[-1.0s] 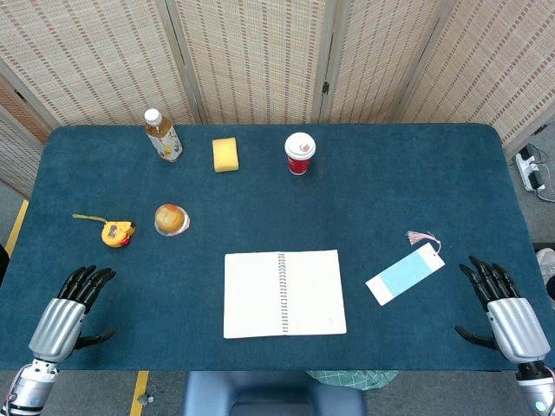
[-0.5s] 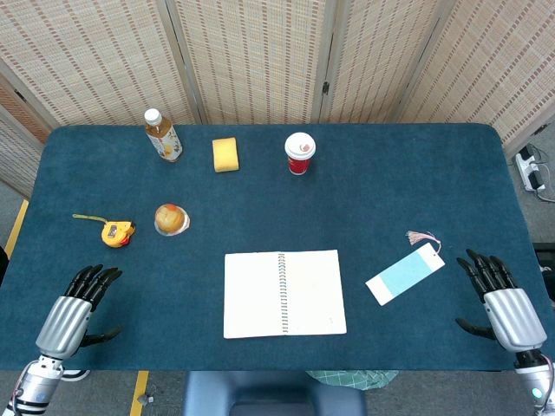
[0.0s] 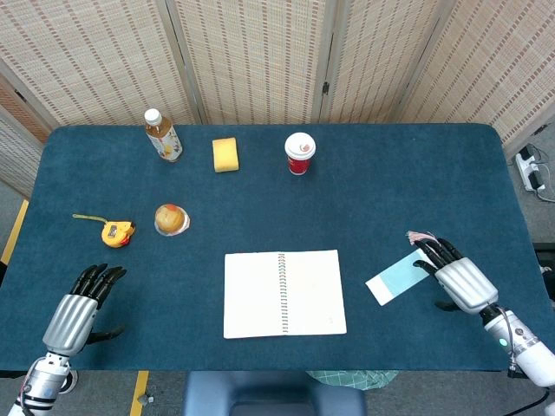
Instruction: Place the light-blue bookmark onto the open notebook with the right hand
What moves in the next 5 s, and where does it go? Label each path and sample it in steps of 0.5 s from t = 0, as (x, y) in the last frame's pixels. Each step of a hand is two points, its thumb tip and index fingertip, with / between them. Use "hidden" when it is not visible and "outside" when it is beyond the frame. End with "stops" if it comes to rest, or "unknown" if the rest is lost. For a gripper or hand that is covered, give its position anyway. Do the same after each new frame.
light-blue bookmark with pink tassel: (405, 274) (405, 274) (405, 274) (405, 274) (405, 274) (407, 277) (407, 274) (366, 262) (321, 278) (304, 287) (305, 291)
left robot hand: (126, 326)/(127, 270) (127, 325)/(128, 270) (128, 325)/(128, 270) (128, 325)/(129, 270) (128, 325)/(128, 270) (125, 325)/(127, 270) (125, 325)/(127, 270) (125, 324)/(126, 269) (119, 322)/(118, 265) stops
right robot hand: (434, 303)/(414, 263) (425, 299)/(403, 262) (417, 295)/(396, 260) (416, 293)/(396, 259) (414, 292)/(394, 258) (413, 290)/(395, 260) (411, 287)/(396, 256) (361, 274)/(348, 254) (318, 291)/(301, 279) (301, 300)/(283, 293) (304, 303)/(285, 297)

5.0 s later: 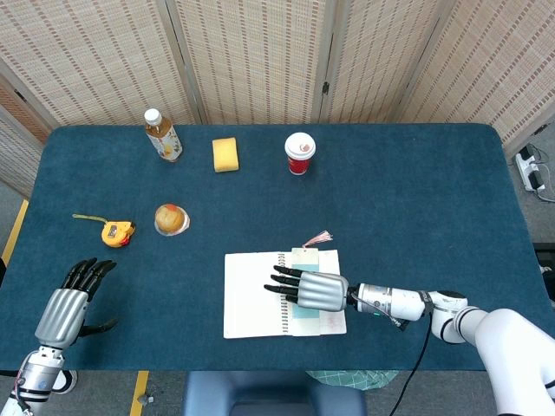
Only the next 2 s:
right robot hand: (304, 303)/(285, 297) (304, 301)/(284, 296) (302, 302)/(281, 297) (305, 287)/(276, 275) (448, 298)/(455, 237)

